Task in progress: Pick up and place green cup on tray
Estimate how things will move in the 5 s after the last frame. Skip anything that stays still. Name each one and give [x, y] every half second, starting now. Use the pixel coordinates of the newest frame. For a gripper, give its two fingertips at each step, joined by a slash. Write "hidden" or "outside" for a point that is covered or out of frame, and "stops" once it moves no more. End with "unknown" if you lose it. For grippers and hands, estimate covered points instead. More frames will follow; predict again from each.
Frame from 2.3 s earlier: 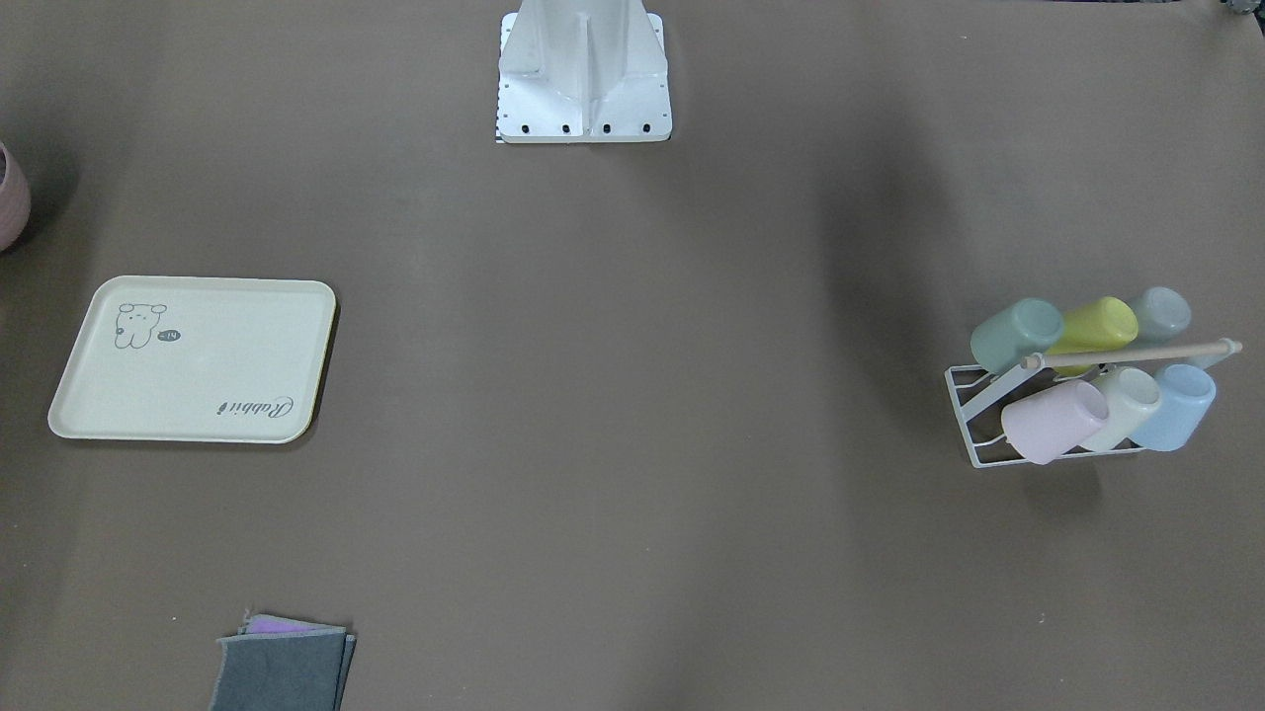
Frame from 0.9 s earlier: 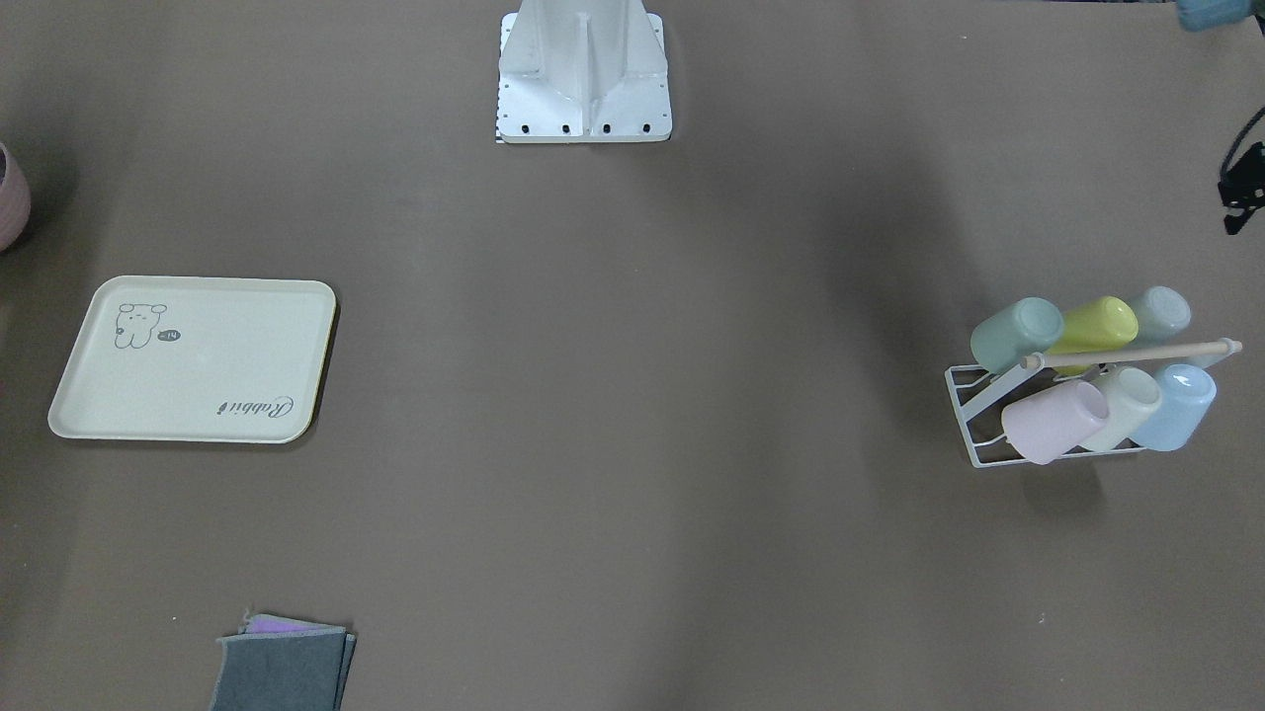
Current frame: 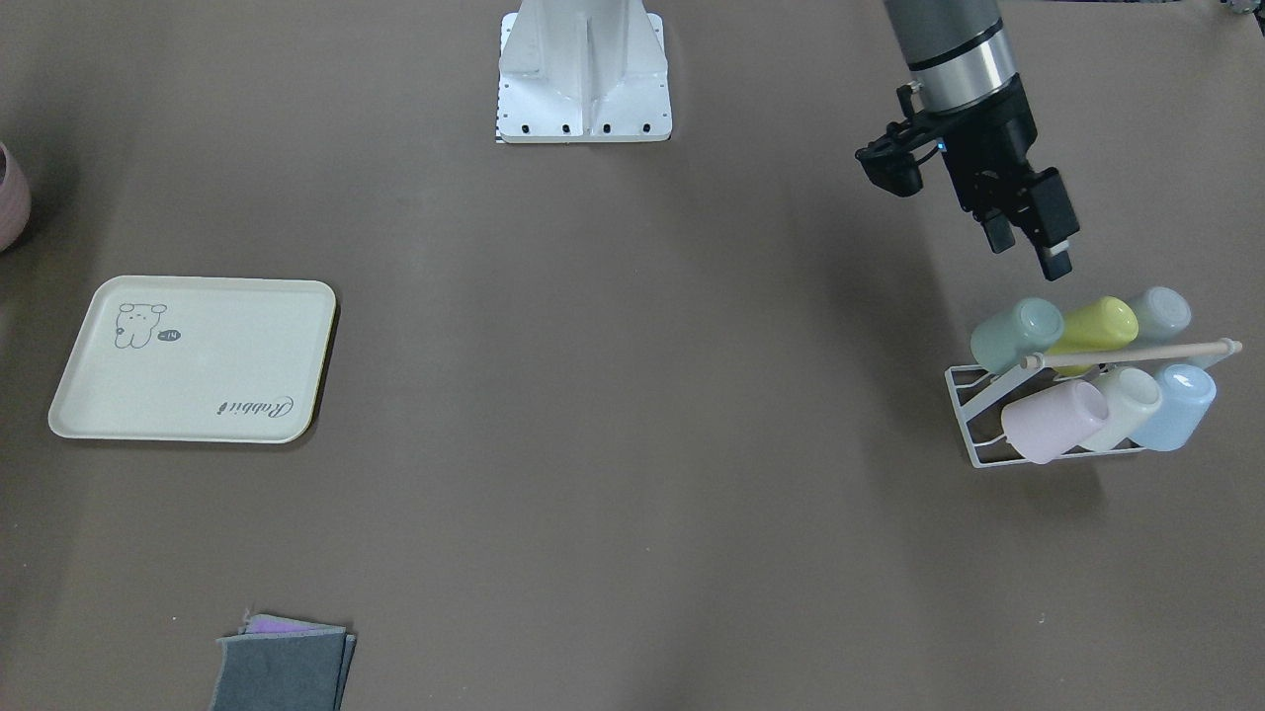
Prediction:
green cup: [1016, 334] [1016, 334] [1016, 334] [1018, 331] [1020, 326] [1022, 331] [1022, 347] [1022, 362] stops
white rabbit tray: [194, 359] [194, 359] [194, 359] [194, 359] [194, 359] [196, 355] [202, 345] [206, 337] [198, 347] [207, 350] [223, 350]
robot's left gripper: [1056, 280]/[1008, 254] [975, 366]/[997, 316] [966, 398]/[1007, 343] [979, 398]/[1022, 345] [983, 388]/[1028, 338] [986, 374]/[1033, 325] [992, 356]/[1038, 308] [991, 341]/[1033, 295] [996, 338]/[1037, 293] [999, 347]/[1040, 305] [991, 360]/[1037, 321]
robot's right gripper: outside outside [89, 290]/[11, 296] [100, 313]/[26, 322] [107, 318]/[34, 327] [105, 325]/[46, 332] [92, 331]/[69, 334] [84, 331]/[79, 332] [70, 332]/[65, 333] [74, 330]/[70, 331] [85, 327]/[81, 328]

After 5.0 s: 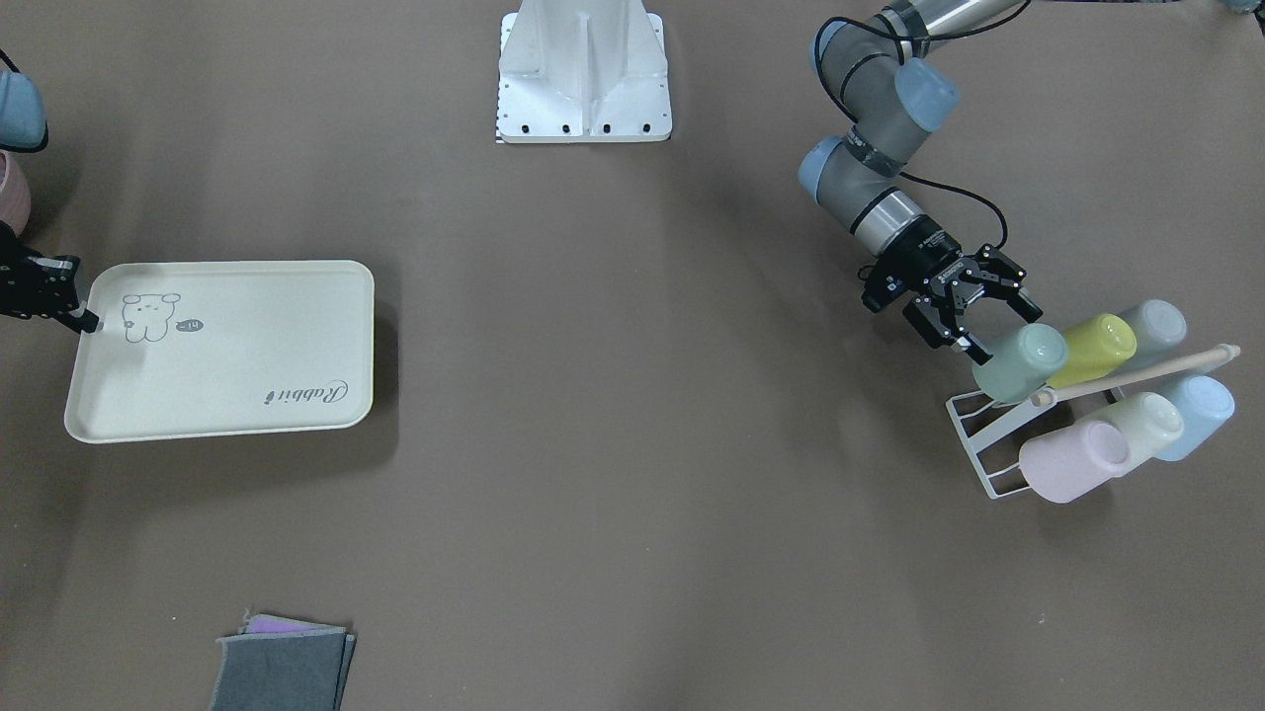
green cup: [1022, 363] [1021, 365] [1020, 367] [1020, 368] [1020, 369] [1020, 370] [1020, 371] [1024, 355] [1033, 317] [1042, 279] [951, 252]
white rabbit tray: [223, 350] [328, 374] [433, 398] [501, 401] [556, 396] [589, 390] [593, 383] stops
robot's left gripper: [991, 360]/[1037, 321] [997, 370]/[1043, 333] [996, 387]/[1044, 351] [1002, 396]/[1050, 359] [1010, 398]/[1056, 362] [1012, 398]/[1057, 362] [1015, 396]/[1059, 361] [1026, 391]/[1060, 363] [1040, 363]/[1074, 337] [1070, 300]/[1100, 276] [953, 240]/[946, 230]
robot's right gripper: [85, 327]/[81, 328] [143, 360]/[139, 361] [274, 391]/[270, 392] [404, 389]/[400, 389] [457, 374]/[453, 375] [474, 364]/[471, 365] [480, 358]/[477, 359] [477, 358]/[474, 359] [492, 356]/[455, 361] [493, 361]/[428, 368] [385, 382]/[316, 383]

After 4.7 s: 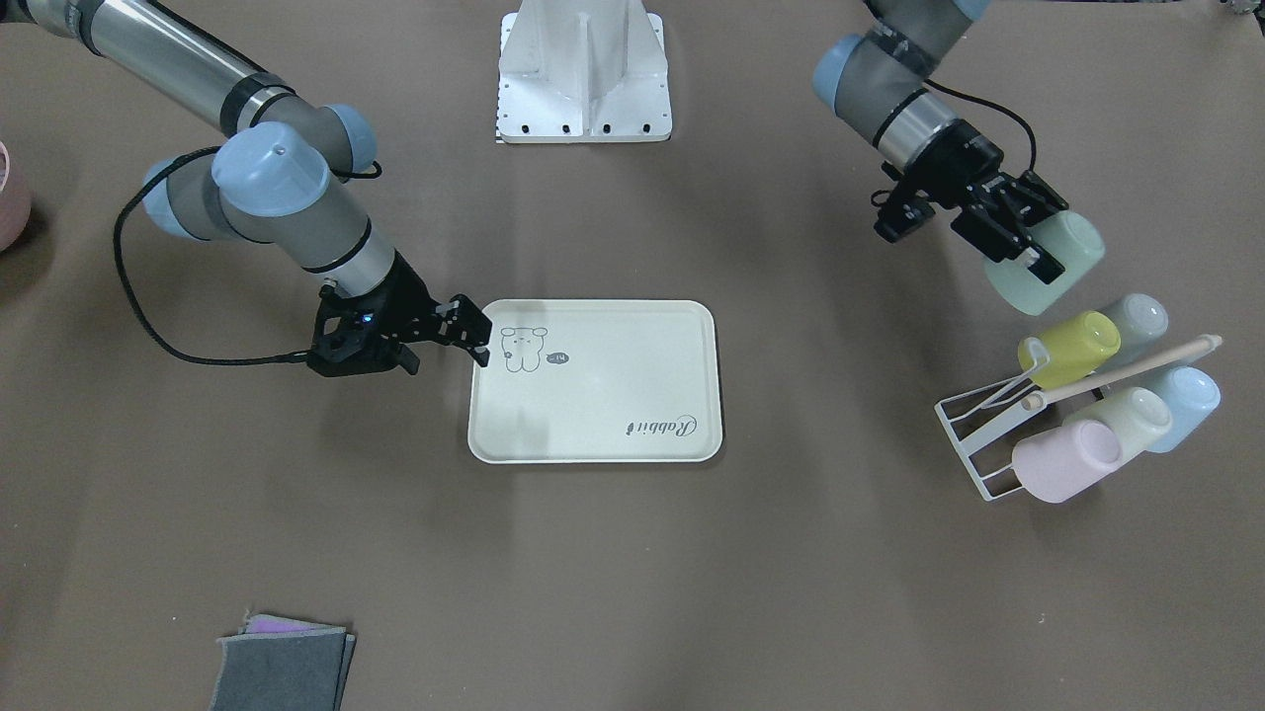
green cup: [1046, 263] [880, 245] [715, 226] [646, 224] [615, 229] [613, 271] [612, 313] [610, 351] [607, 362] [604, 373] [604, 373]
robot's left gripper: [1045, 262]/[1063, 243] [854, 256]/[835, 248] [723, 254]/[683, 242] [659, 227]/[611, 211] [638, 255]/[588, 243] [620, 314]/[569, 304] [626, 352]/[575, 348] [634, 371]/[583, 369] [633, 393]/[581, 392] [625, 398]/[573, 398] [636, 395]/[584, 399]
robot's right gripper: [471, 373]/[405, 379] [307, 359]/[236, 359] [150, 304]/[61, 308] [35, 274]/outside outside outside outside stops

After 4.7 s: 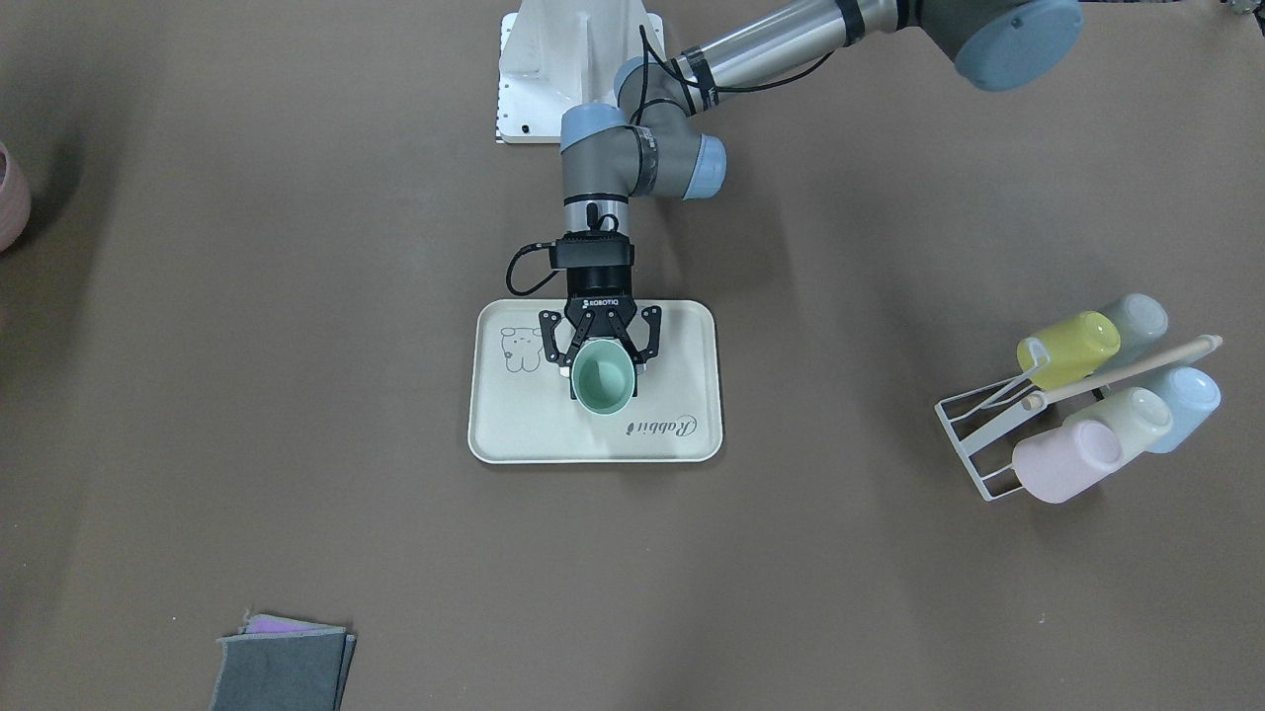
robot's left gripper: [630, 397]/[577, 399] [637, 391]/[585, 397] [635, 384]/[584, 390] [636, 382]/[585, 389] [632, 377]/[580, 384] [639, 369]/[570, 378] [629, 353]/[557, 359] [647, 315]/[569, 312] [682, 264]/[602, 242] [743, 284]/[662, 261] [880, 334]/[793, 312]

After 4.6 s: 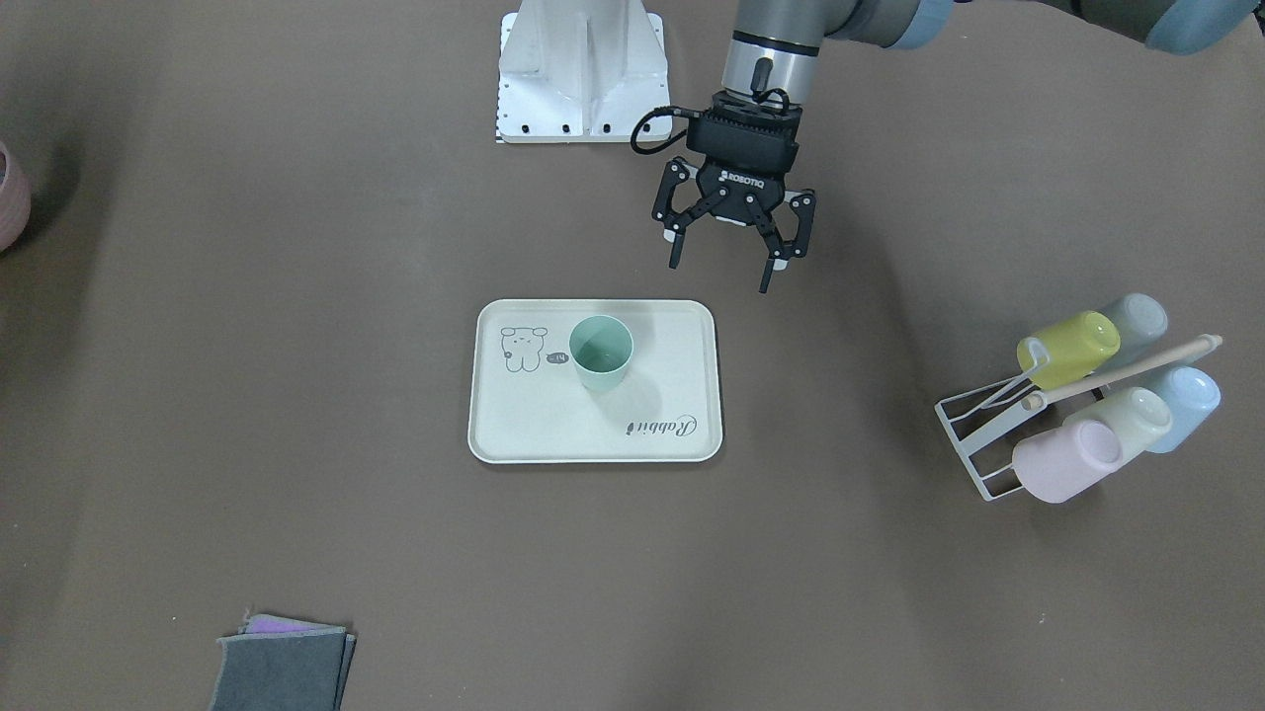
robot's left gripper: [757, 290]/[676, 267] [912, 341]/[824, 318] [1155, 338]/[1054, 312] outside/[1215, 251] outside/[1234, 205] outside/[1260, 219] outside outside outside outside outside

